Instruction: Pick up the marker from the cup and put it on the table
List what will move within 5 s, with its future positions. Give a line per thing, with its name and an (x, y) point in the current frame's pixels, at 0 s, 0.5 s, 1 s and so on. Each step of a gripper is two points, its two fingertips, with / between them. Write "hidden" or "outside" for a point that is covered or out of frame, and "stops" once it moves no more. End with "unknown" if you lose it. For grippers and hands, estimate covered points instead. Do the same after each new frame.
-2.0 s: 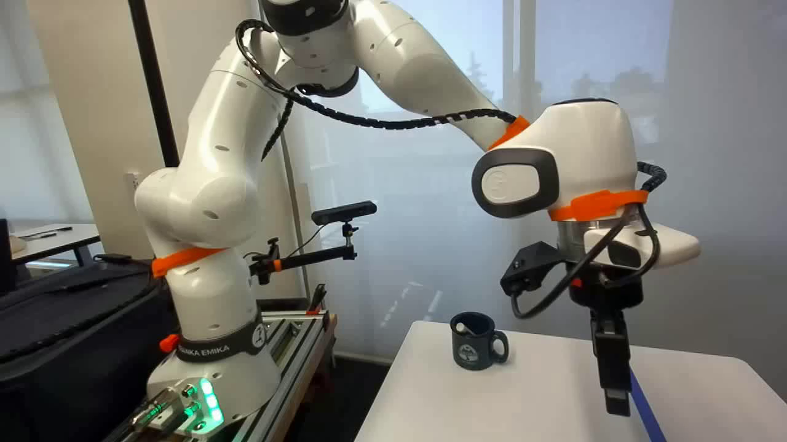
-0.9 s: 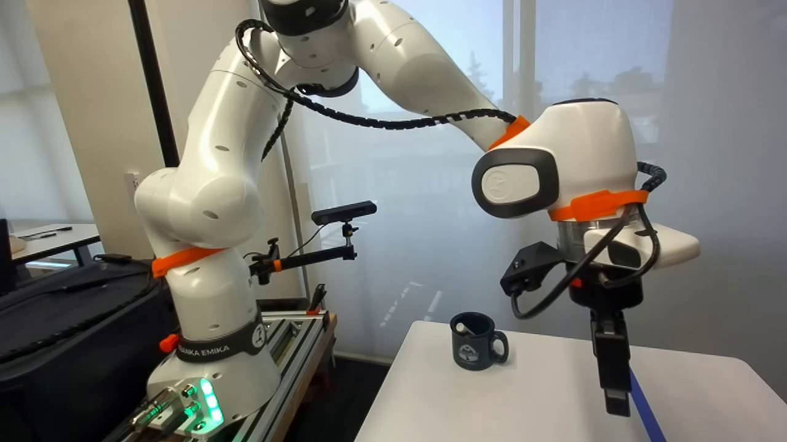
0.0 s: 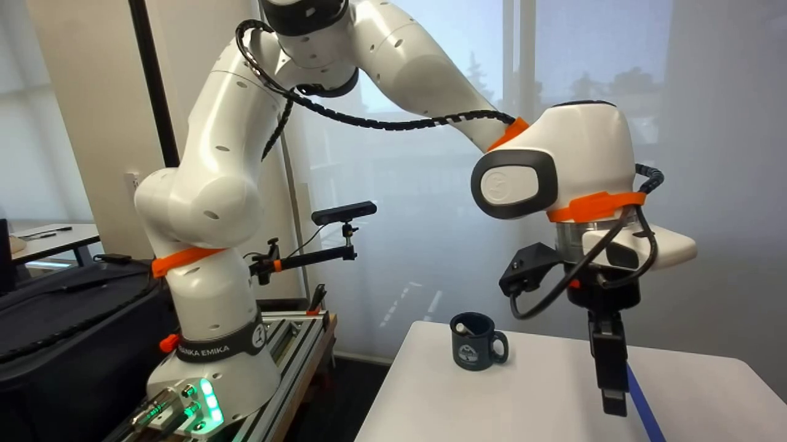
gripper: (616, 415)/(609, 372) (558, 367)/(547, 336) (528, 333)/(509, 307) (483, 328)/(461, 302) (473, 327)/(450, 301) (456, 323)/(433, 299) (449, 311)/(422, 294) (457, 304)/(426, 292) (471, 299)/(438, 289) (484, 300)/(453, 294) (489, 302)/(458, 298)

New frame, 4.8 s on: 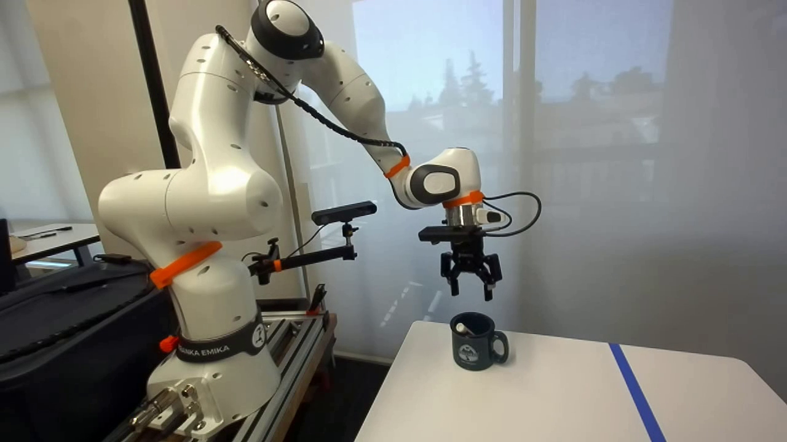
gripper: (488, 301)/(457, 297) (497, 304)/(466, 300) (497, 311)/(467, 306) (492, 317)/(463, 312) (484, 319)/(455, 312) (481, 324)/(457, 316) (474, 328)/(451, 319) (470, 330)/(449, 319) (476, 330)/(455, 319) (476, 335)/(458, 324) (475, 337)/(458, 329)

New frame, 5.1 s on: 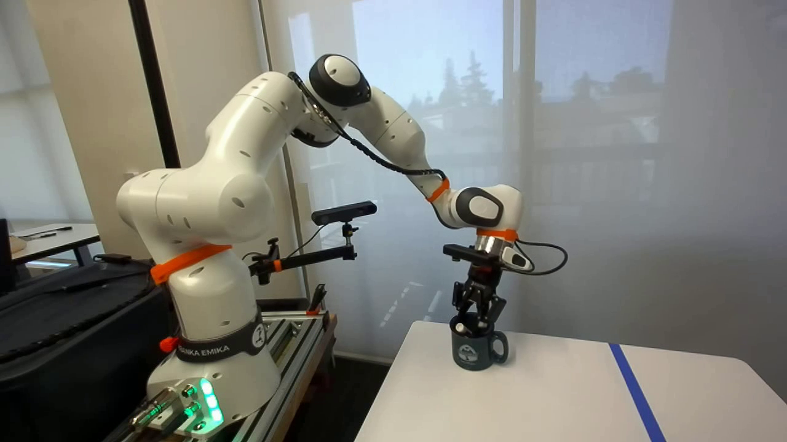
white marker with brown cap: (473, 340) (473, 340) (472, 338) (480, 323) (494, 310) (518, 319) (524, 344) (519, 368) (516, 382) (514, 390) (512, 400)
gripper: (474, 338)/(458, 330) (473, 339)/(460, 332) (470, 337)/(464, 334) (478, 322)/(472, 319) (493, 311)/(486, 308) (519, 320)/(511, 317) (525, 348)/(517, 345) (520, 375)/(512, 370) (512, 390)/(505, 384) (511, 397)/(504, 391) (522, 397)/(498, 381)

